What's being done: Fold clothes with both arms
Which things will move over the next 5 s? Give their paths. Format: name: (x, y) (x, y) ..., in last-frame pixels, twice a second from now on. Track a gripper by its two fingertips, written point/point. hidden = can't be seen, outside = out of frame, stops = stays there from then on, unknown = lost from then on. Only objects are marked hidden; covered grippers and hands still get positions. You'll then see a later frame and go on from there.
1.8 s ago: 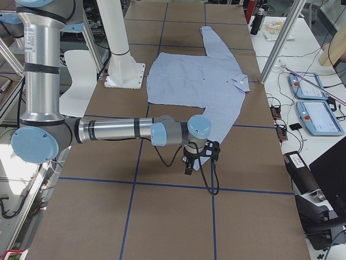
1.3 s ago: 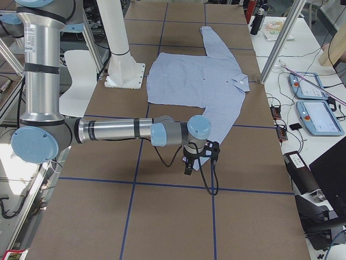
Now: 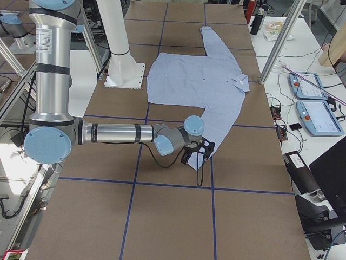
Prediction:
light blue long-sleeved shirt: (201, 88) (201, 88) (201, 88) (201, 88) (201, 88) (201, 86) (199, 83) (198, 80) stops
robot's right gripper: (193, 147)/(186, 161) (194, 149)/(185, 161) (191, 151)/(183, 162) (189, 154)/(184, 161) (190, 151)/(190, 151) (203, 123)/(203, 123) (211, 85)/(211, 85) (214, 65)/(214, 65) (214, 56)/(214, 57) (212, 54)/(212, 54) (212, 49)/(210, 54)

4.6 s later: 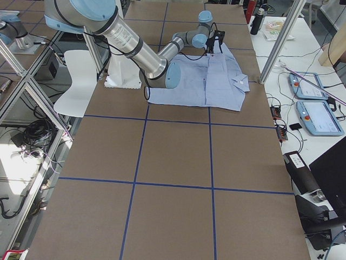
robot's left gripper: outside outside (210, 3)/(207, 6) (208, 12)/(208, 15) (205, 19)/(205, 22) (202, 25)/(203, 28) (202, 28)/(202, 29) (205, 28)/(205, 28) (218, 28)/(218, 28) (213, 48)/(213, 48) (210, 64)/(210, 64)
robot's right gripper: (212, 54)/(212, 54) (213, 46)/(210, 53) (214, 52)/(208, 62) (215, 67)/(208, 77) (216, 72)/(209, 83) (216, 73)/(209, 84) (216, 73)/(209, 84) (216, 72)/(209, 83) (218, 77)/(211, 88) (219, 92)/(213, 103) (219, 108)/(213, 119)

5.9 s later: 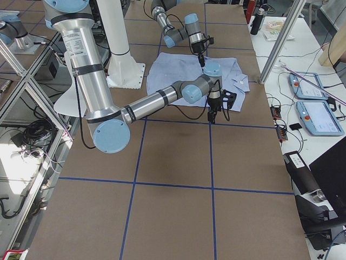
robot's left gripper: (205, 73)/(205, 73) (205, 73)/(206, 73) (196, 58)/(196, 58) (189, 42)/(186, 42) (186, 36)/(183, 36) (187, 35)/(184, 35) stops
robot's right gripper: (219, 111)/(213, 123) (218, 110)/(212, 122) (199, 99)/(192, 110) (175, 88)/(167, 97) (157, 92)/(148, 100) (153, 96)/(145, 103) (152, 98)/(146, 102) (151, 98)/(146, 103) (151, 99)/(146, 103) (151, 99)/(147, 102) (149, 100)/(149, 100)

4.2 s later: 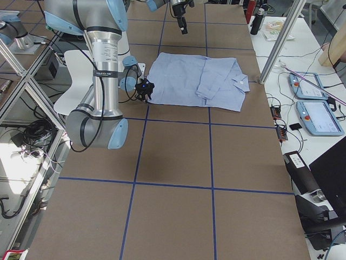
robot's left gripper: (187, 34)/(184, 35) (187, 34)/(185, 34) (185, 34)/(184, 34) (176, 33)/(176, 35) (172, 39)/(172, 42) (169, 42)/(170, 46) (165, 46)/(166, 50) (164, 50)/(164, 54) (162, 52)/(163, 55) stops
robot's right gripper: (151, 99)/(147, 103) (150, 100)/(148, 102) (149, 99)/(149, 99) (149, 95)/(149, 95) (149, 95)/(149, 95) (148, 99)/(148, 99) stops

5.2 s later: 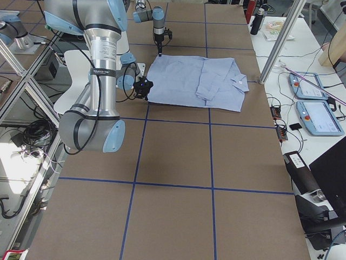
light blue long-sleeved shirt: (196, 82) (195, 82) (195, 81) (196, 81) (198, 81) (202, 81) (207, 82) (210, 82) (213, 83) stops
robot's left gripper: (160, 54)/(160, 57) (159, 55)/(159, 55) (156, 51)/(156, 51) (155, 45)/(155, 45) (170, 38)/(170, 38) (179, 34)/(179, 34) (191, 39)/(191, 39) (202, 43)/(202, 43) (213, 48)/(213, 48) (221, 50)/(221, 50) (224, 51)/(224, 51)
robot's right gripper: (147, 100)/(147, 100) (147, 99)/(147, 99) (148, 98)/(147, 98) (151, 95)/(151, 95) (162, 87)/(162, 87) (172, 85)/(172, 85) (185, 84)/(185, 84) (201, 88)/(200, 88) (216, 95)/(216, 95) (229, 99)/(229, 99) (233, 100)/(233, 100)

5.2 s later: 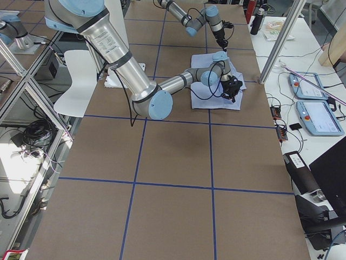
robot's left gripper: (225, 52)/(225, 52) (227, 55)/(227, 55) (227, 55)/(227, 55) (227, 55)/(228, 55) (228, 53)/(229, 54) (229, 49)/(231, 49) (229, 47)/(231, 48) stops
robot's right gripper: (234, 102)/(234, 102) (235, 104)/(235, 104) (235, 105)/(235, 105) (236, 105)/(235, 105) (241, 102)/(234, 106) (238, 95)/(230, 101) (213, 96)/(205, 102) (202, 102)/(194, 107) (200, 105)/(192, 110) (196, 107)/(195, 107) (193, 103)/(193, 103)

